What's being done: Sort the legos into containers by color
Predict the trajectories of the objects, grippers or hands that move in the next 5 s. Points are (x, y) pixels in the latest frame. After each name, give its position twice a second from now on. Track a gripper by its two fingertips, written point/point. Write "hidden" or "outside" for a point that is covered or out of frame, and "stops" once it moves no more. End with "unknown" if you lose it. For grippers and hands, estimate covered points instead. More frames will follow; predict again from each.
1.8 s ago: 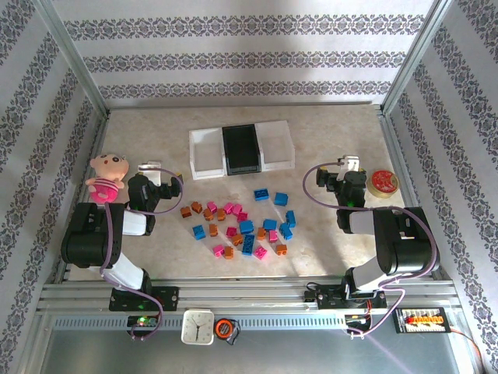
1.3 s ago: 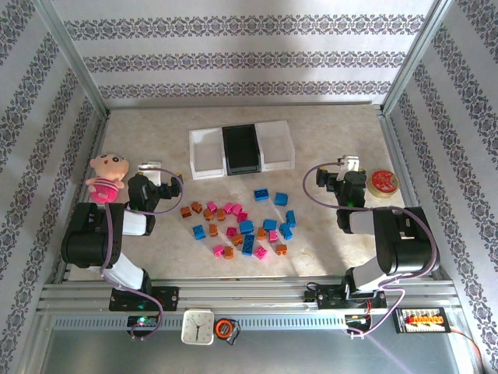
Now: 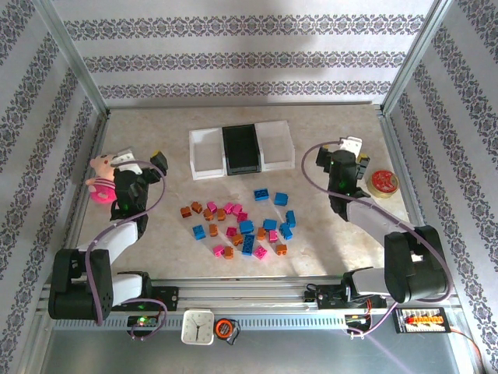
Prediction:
white and black three-bin tray: (242, 150) (242, 150) (242, 149) (245, 149) (248, 163) (246, 162) stops
robot's left gripper: (130, 160)/(156, 152) (132, 165)/(145, 150) (155, 163)/(164, 154) (165, 173)/(175, 165) (169, 175)/(179, 168) (173, 177)/(185, 170) (175, 181)/(191, 172) (177, 187)/(192, 178) (172, 187)/(188, 178) (166, 198)/(182, 187) (166, 206)/(180, 199)
robot's right gripper: (330, 148)/(358, 155) (294, 140)/(313, 145) (287, 144)/(299, 147) (293, 153)/(295, 153) (298, 172)/(300, 172) (295, 165)/(297, 165) (287, 177)/(306, 178) (273, 196)/(291, 199) (280, 194)/(287, 195) (274, 156)/(282, 157) (270, 154)/(286, 156)

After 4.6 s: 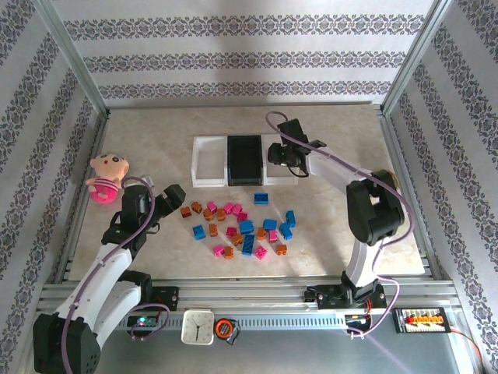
orange lego brick: (185, 212) hidden hidden hidden hidden hidden (208, 166) stops
robot's left gripper: (164, 201)/(181, 190) (170, 210)/(184, 203) (177, 213)/(191, 209) (182, 210)/(188, 209) (200, 166)/(207, 165) (206, 157)/(220, 155) (187, 171)/(210, 166) (165, 190)/(189, 181) (164, 194)/(187, 184) (168, 200)/(192, 191) (183, 215)/(201, 210)
robot's right gripper: (273, 155)/(282, 157) (272, 156)/(288, 158) (277, 161)/(293, 163) (278, 163)/(294, 165) (283, 177)/(299, 180) (281, 189)/(298, 191) (257, 196)/(275, 197) (255, 197)/(269, 197) (262, 173)/(273, 173) (272, 151)/(283, 153) (273, 154)/(289, 157)

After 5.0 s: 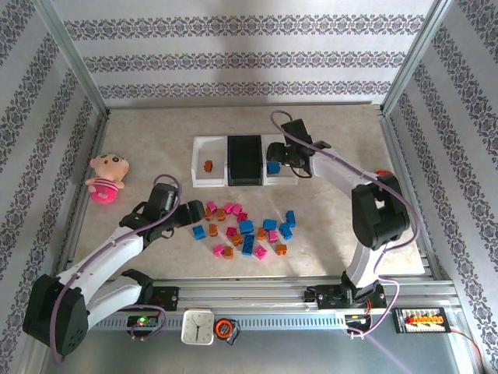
blue lego brick: (198, 232) hidden hidden hidden (283, 159) (282, 158) (282, 158) (282, 158) (282, 158) hidden hidden
robot's left gripper: (183, 215)/(201, 209) (191, 231)/(207, 229) (193, 230)/(201, 229) (250, 172)/(257, 172) (277, 149)/(285, 149) (261, 154)/(280, 154) (184, 188)/(210, 184) (171, 208)/(196, 201) (171, 209)/(197, 202) (172, 210)/(198, 203) (176, 209)/(203, 205)
robot's right gripper: (273, 154)/(289, 157) (278, 168)/(294, 171) (284, 168)/(301, 171) (295, 182)/(312, 186) (302, 192)/(318, 196) (281, 206)/(297, 206) (235, 212)/(250, 205) (231, 211)/(243, 203) (234, 212)/(240, 207) (238, 179)/(245, 177) (237, 161)/(249, 160)

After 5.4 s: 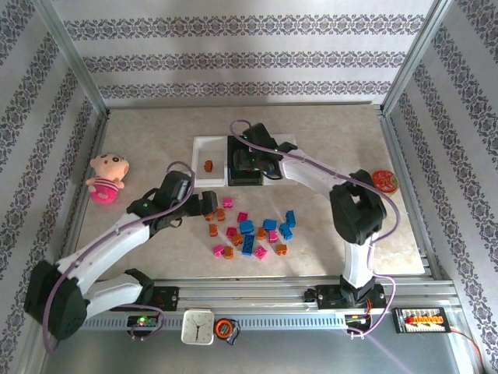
pink lego brick: (227, 203) hidden hidden hidden hidden (239, 168) stops
blue lego brick: (290, 218) (290, 218) (290, 218) (290, 218) (290, 218) (290, 218) hidden hidden hidden (273, 155) hidden
robot's left gripper: (188, 203)/(213, 200) (216, 199)/(235, 201) (224, 200)/(234, 201) (233, 182)/(240, 183) (238, 154)/(248, 155) (230, 150)/(254, 150) (206, 193)/(231, 193) (194, 201)/(219, 200) (192, 213)/(216, 212) (192, 222)/(212, 221) (188, 209)/(204, 205)
robot's right gripper: (241, 160)/(258, 159) (275, 171)/(292, 173) (282, 175)/(299, 178) (286, 177)/(303, 180) (289, 184)/(306, 187) (290, 200)/(307, 202) (286, 216)/(297, 216) (286, 197)/(291, 197) (275, 154)/(279, 154) (271, 150)/(285, 151) (275, 156)/(289, 157)

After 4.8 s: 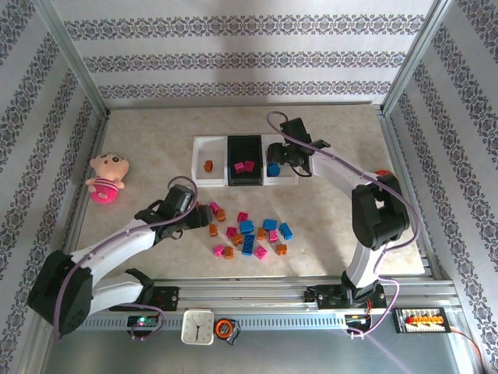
orange lego brick: (197, 207) hidden hidden hidden hidden hidden (210, 154) (210, 154) (210, 154) (210, 154) hidden
robot's left gripper: (188, 218)/(208, 215) (189, 206)/(202, 202) (194, 203)/(199, 201) (197, 161)/(202, 160) (202, 154)/(214, 151) (193, 181)/(212, 176) (198, 219)/(213, 216) (201, 218)/(213, 216) (204, 213)/(210, 212) (199, 186)/(205, 185) (206, 162)/(214, 160)
robot's right gripper: (273, 154)/(287, 156) (278, 159)/(291, 160) (282, 161)/(295, 162) (287, 167)/(300, 169) (292, 179)/(306, 182) (291, 180)/(305, 183) (289, 181)/(303, 184) (289, 181)/(303, 184) (289, 182)/(303, 184) (289, 182)/(303, 185) (291, 186)/(306, 188)

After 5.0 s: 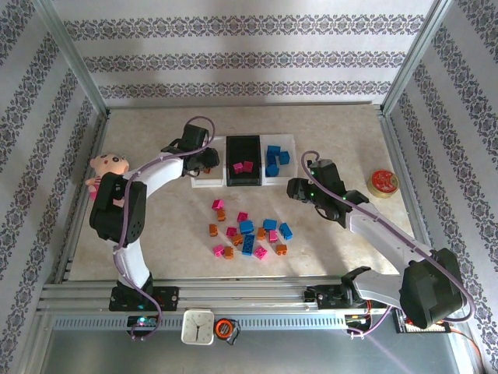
pink lego brick: (218, 205) (218, 205) hidden hidden hidden hidden hidden (247, 155) stops
robot's left gripper: (206, 162)/(214, 160) (201, 173)/(218, 170) (208, 204)/(226, 204) (214, 205)/(224, 205) (216, 191)/(224, 192) (237, 152)/(244, 153) (235, 147)/(254, 148) (213, 185)/(237, 184) (196, 205)/(220, 201) (191, 205)/(215, 201) (187, 210)/(211, 205)
robot's right gripper: (291, 186)/(306, 188) (291, 187)/(306, 189) (290, 187)/(305, 189) (292, 187)/(307, 189) (293, 188)/(308, 190) (294, 191)/(309, 193) (293, 195)/(309, 197) (282, 223)/(296, 222) (283, 235)/(293, 234) (282, 201)/(286, 201) (273, 157)/(276, 157)

